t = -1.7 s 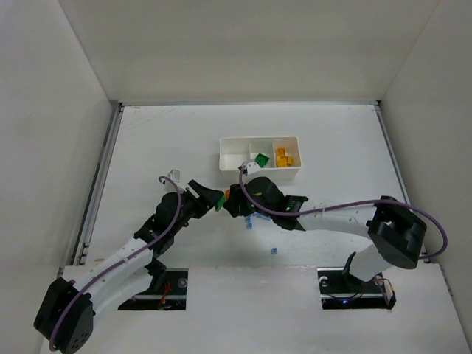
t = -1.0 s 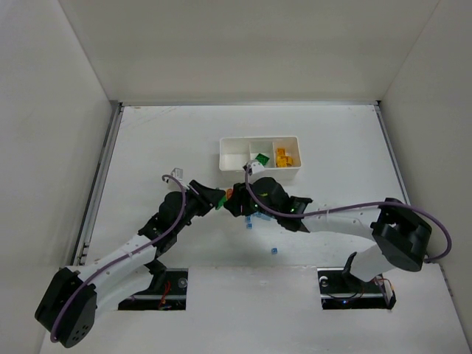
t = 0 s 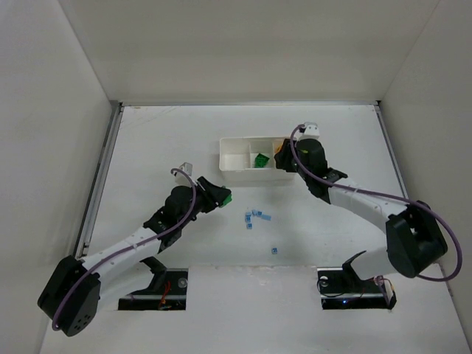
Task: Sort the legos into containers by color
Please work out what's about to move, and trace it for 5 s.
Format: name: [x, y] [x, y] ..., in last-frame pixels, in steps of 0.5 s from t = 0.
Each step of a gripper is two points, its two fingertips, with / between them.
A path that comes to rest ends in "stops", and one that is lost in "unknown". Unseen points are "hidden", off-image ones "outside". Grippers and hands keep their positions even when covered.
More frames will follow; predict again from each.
long green lego plate: [226, 198] [230, 196] [235, 190] [234, 184] [233, 184] [235, 184] [236, 186] [240, 187] stops
small green lego brick: [229, 198] [233, 196] [238, 190] [238, 184] [238, 182] [239, 182] [241, 183] [244, 184] [244, 185] [242, 187] [247, 185]
robot's left gripper: [223, 193]/[229, 190] [228, 191]/[234, 188] [233, 184]/[238, 181] [235, 178]/[238, 175] [235, 177]/[236, 173] [238, 177]/[239, 173] [236, 179]/[238, 173] [232, 178]/[236, 172] [233, 178]/[237, 173] [236, 178]/[238, 174] [238, 178]/[239, 175]
robot's right gripper: [277, 155]/[288, 156] [280, 147]/[295, 149] [267, 164]/[277, 165] [242, 181]/[250, 181] [238, 183]/[243, 185] [236, 182]/[238, 184] [238, 184]/[239, 185] [242, 187]/[243, 188] [241, 188]/[243, 189] [239, 189]/[241, 191] [244, 188]/[245, 190]

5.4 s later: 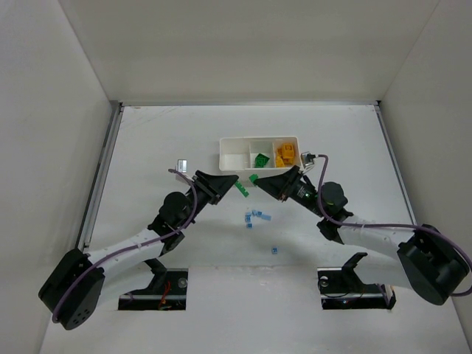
long green lego plate: [242, 190] [243, 191] [243, 188] [248, 177] [258, 158] stops
small green lego brick: [254, 178] [264, 167] [263, 154] [259, 161] stops
robot's left gripper: [235, 179]/[237, 176] [234, 180]/[238, 177] [235, 176]/[239, 174] [239, 165]/[244, 163] [249, 142]/[255, 141] [252, 141]/[262, 139] [250, 147]/[257, 147] [233, 189]/[241, 190] [228, 212]/[238, 213] [236, 223]/[249, 227] [247, 220]/[257, 223]
robot's right gripper: [254, 181]/[255, 182] [263, 168]/[266, 170] [263, 155]/[269, 156] [261, 152]/[272, 154] [291, 169]/[297, 170] [286, 180]/[296, 182] [279, 201]/[281, 201] [270, 234]/[281, 232] [270, 250]/[278, 248] [274, 249]/[276, 249] [282, 223]/[285, 223]

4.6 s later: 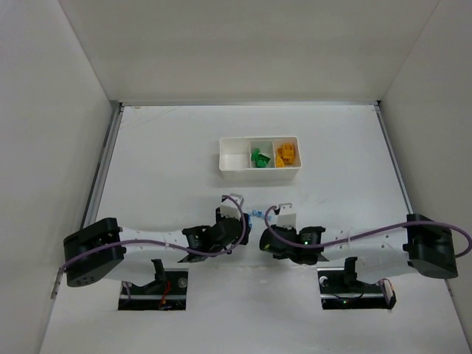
small blue lego: [249, 226] hidden hidden hidden hidden hidden hidden hidden hidden [242, 161] [242, 161]
robot's left gripper: [237, 224]/[250, 227] [249, 220]/[258, 223] [246, 223]/[253, 224] [247, 224]/[252, 225] [235, 214]/[240, 214] [216, 193]/[222, 193] [227, 166]/[233, 166] [231, 153]/[240, 152] [230, 163]/[241, 163] [223, 196]/[234, 195] [229, 216]/[241, 217]
robot's right gripper: [274, 247]/[276, 247] [282, 220]/[285, 220] [284, 213]/[287, 213] [282, 212]/[284, 212] [260, 194]/[263, 193] [237, 155]/[245, 155] [255, 168]/[261, 168] [253, 207]/[261, 205] [252, 208]/[257, 207] stops

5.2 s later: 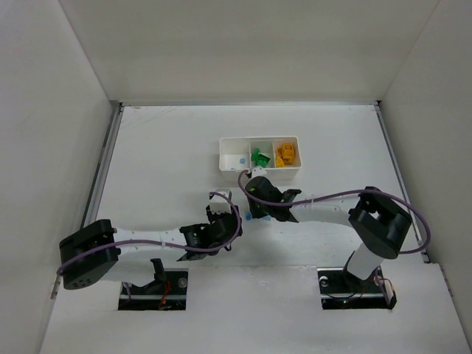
robot's left gripper: [228, 218]/[241, 218] [230, 218]/[243, 219] [230, 220]/[242, 220] [234, 221]/[246, 222] [239, 221]/[251, 221] [242, 220]/[252, 220] [249, 216]/[254, 216] [245, 205]/[249, 205] [234, 156]/[238, 155] [229, 154]/[240, 153] [221, 167]/[233, 165]
robot's right gripper: [251, 210]/[255, 208] [254, 210]/[256, 209] [243, 163]/[245, 163] [232, 158]/[242, 157] [232, 159]/[246, 158] [247, 163]/[260, 163] [265, 190]/[276, 190] [268, 205]/[275, 204] [259, 215]/[267, 214] [251, 213]/[260, 211] [244, 213]/[253, 211]

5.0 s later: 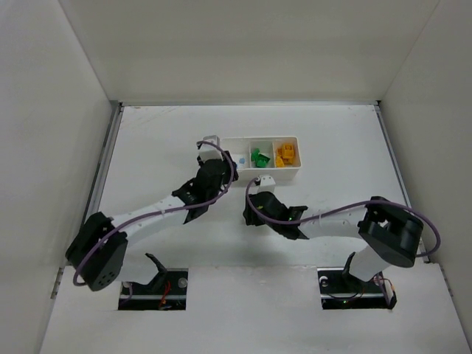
robot's left gripper: [222, 164]/[234, 163] [209, 192]/[220, 191] [214, 209]/[226, 210] [220, 217]/[232, 218] [239, 222]/[251, 225] [255, 220]/[265, 223] [256, 215]/[264, 217] [258, 213]/[262, 214] [238, 174]/[242, 174] [233, 156]/[243, 154] [222, 160]/[232, 158]
robot's right gripper: [244, 213]/[253, 211] [246, 211]/[250, 211] [248, 206]/[250, 206] [235, 160]/[238, 160] [228, 153]/[241, 153] [256, 167]/[263, 167] [270, 186]/[277, 187] [275, 197]/[282, 198] [268, 210]/[274, 209] [261, 217]/[273, 214] [260, 222]/[271, 216]

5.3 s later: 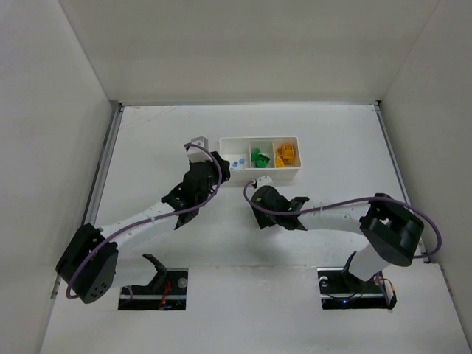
robot's left gripper: [218, 163]/[228, 162] [217, 167]/[226, 166] [216, 168]/[225, 167] [208, 168]/[217, 166] [186, 185]/[197, 180] [186, 191]/[198, 186] stops
robot's right gripper: [260, 219]/[271, 213] [259, 224]/[268, 219] [262, 222]/[267, 220] [266, 219]/[268, 218] [255, 189]/[257, 188] [272, 197]/[283, 196] [274, 196]/[286, 197] [272, 193]/[281, 194] [270, 193]/[276, 193] [272, 195]/[274, 195] [271, 198]/[273, 198]

